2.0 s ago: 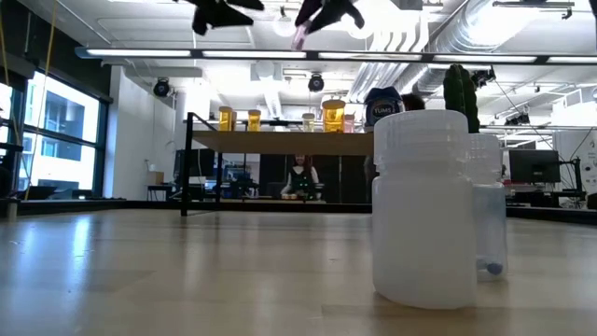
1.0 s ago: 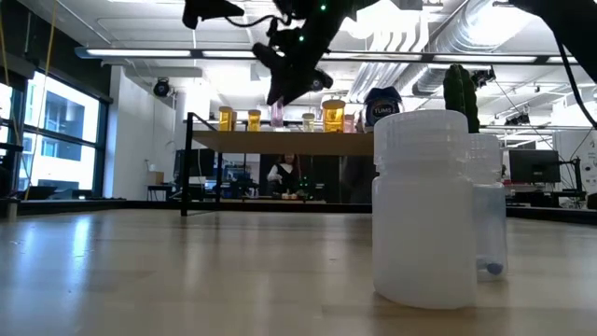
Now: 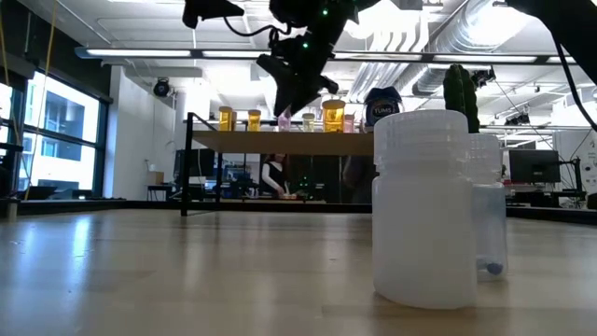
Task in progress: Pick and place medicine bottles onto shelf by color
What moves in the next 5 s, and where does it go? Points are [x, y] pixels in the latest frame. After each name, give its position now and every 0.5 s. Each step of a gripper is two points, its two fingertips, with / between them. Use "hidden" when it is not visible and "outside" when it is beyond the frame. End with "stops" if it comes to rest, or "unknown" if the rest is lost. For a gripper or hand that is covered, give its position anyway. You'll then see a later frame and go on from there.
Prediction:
robot's left gripper: [243, 9]/outside [243, 9]/outside [243, 9]/outside [234, 18]/[241, 3] [233, 9]/outside outside outside outside outside outside outside
robot's right gripper: [278, 116]/[287, 118] [275, 116]/[289, 118] [271, 91]/[285, 95] [282, 58]/[295, 64] [318, 41]/[327, 47] [342, 20]/[345, 29] outside/[397, 9] outside/[439, 14] outside/[433, 17] outside [472, 19]/[409, 67]

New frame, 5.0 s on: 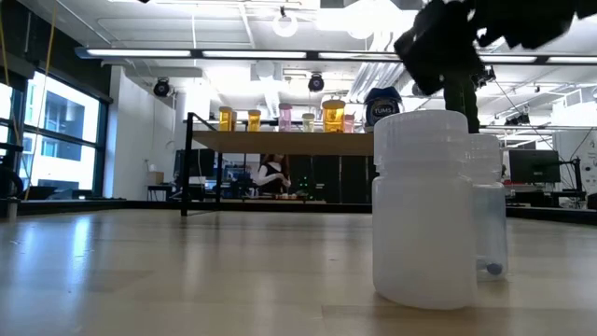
small clear bottle with blue pill: [476, 207] [476, 207] [480, 205] [474, 198] [377, 128] [331, 63] [333, 51] [344, 51] [342, 71] hidden [354, 122]
robot's left gripper: outside outside outside outside outside outside [215, 3]/outside [220, 20]/[231, 9] [216, 36]/[229, 28] stops
robot's right gripper: [472, 19]/[409, 67] [484, 116]/[415, 146] [493, 156]/[424, 178] [465, 160]/[430, 176] [374, 98]/[362, 117] [321, 37]/[323, 53] [342, 18]/[347, 29] [352, 16]/[358, 21] [335, 62]/[339, 65] [325, 95]/[327, 98] [334, 116]/[335, 119]

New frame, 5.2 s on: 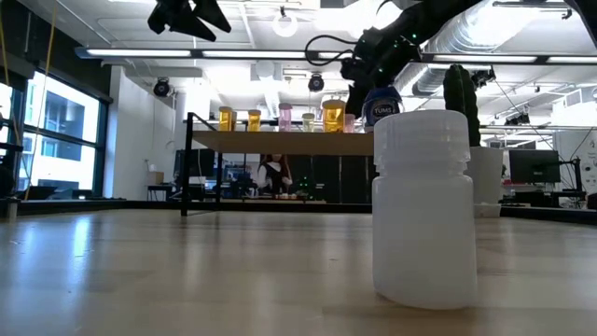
white plastic bottle: [424, 210] [424, 210] [424, 210] [424, 210] [424, 210] [424, 210] [424, 210] [424, 210] [424, 210] [424, 210] [411, 187]
robot's left gripper: [216, 37]/[229, 30] [216, 37]/[229, 30] [221, 36]/[233, 27] [228, 34]/[238, 20] [269, 24]/[270, 0] [305, 12]/outside [337, 18]/outside [371, 64]/[370, 18] [412, 129]/[412, 87] [467, 176]/[499, 153] [461, 192]/[475, 183]
robot's right gripper: [339, 120]/[341, 122] [346, 125]/[348, 127] [344, 117]/[348, 122] [348, 84]/[355, 90] [344, 25]/[353, 38] outside/[348, 11] outside/[348, 11] outside/[348, 12] outside/[349, 13] [345, 1]/[352, 19] [346, 3]/[353, 20]

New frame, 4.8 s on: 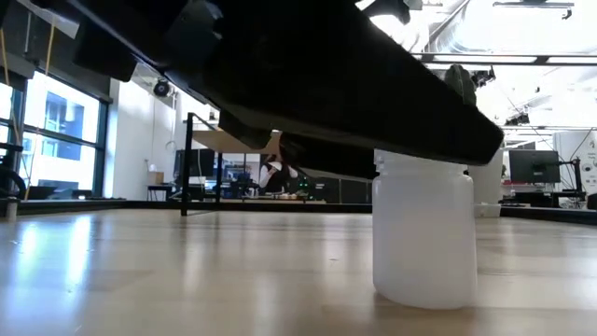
white plastic bottle: [424, 210] [390, 152] [346, 70] [290, 29] [232, 54] [238, 98] [239, 114] stops
robot's left gripper: [459, 196]/[483, 184] [434, 160]/[446, 142] [389, 39]/[394, 16] [303, 4]/outside [237, 52]/[240, 44] [244, 91]/[249, 89] [245, 105]/[252, 103] [246, 111]/[253, 109] [248, 98]/[260, 93] [246, 42]/[254, 29] outside
robot's right gripper: [346, 3]/[353, 20] [346, 3]/[354, 20] [347, 5]/[355, 22] [347, 7]/[355, 23] [345, 6]/[354, 21] [346, 9]/[356, 22] [347, 10]/[357, 23] [347, 11]/[357, 23] [347, 10]/[357, 23] [347, 9]/[356, 22] outside/[345, 2]

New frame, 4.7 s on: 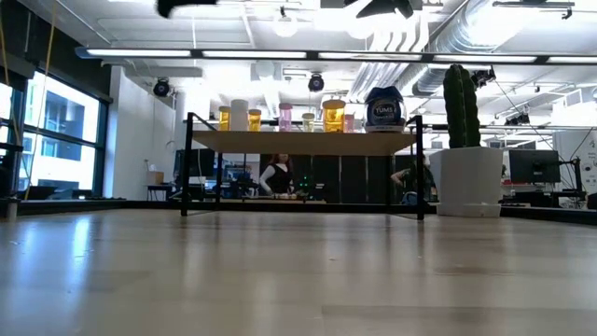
robot's left gripper: [221, 3]/outside [168, 23]/outside [168, 67]/[157, 42] [170, 80]/[158, 57] stops
robot's right gripper: [344, 5]/[354, 19] outside outside outside outside/[424, 11] [461, 17]/[453, 42] [469, 66]/[460, 89] [471, 75]/[462, 98] stops

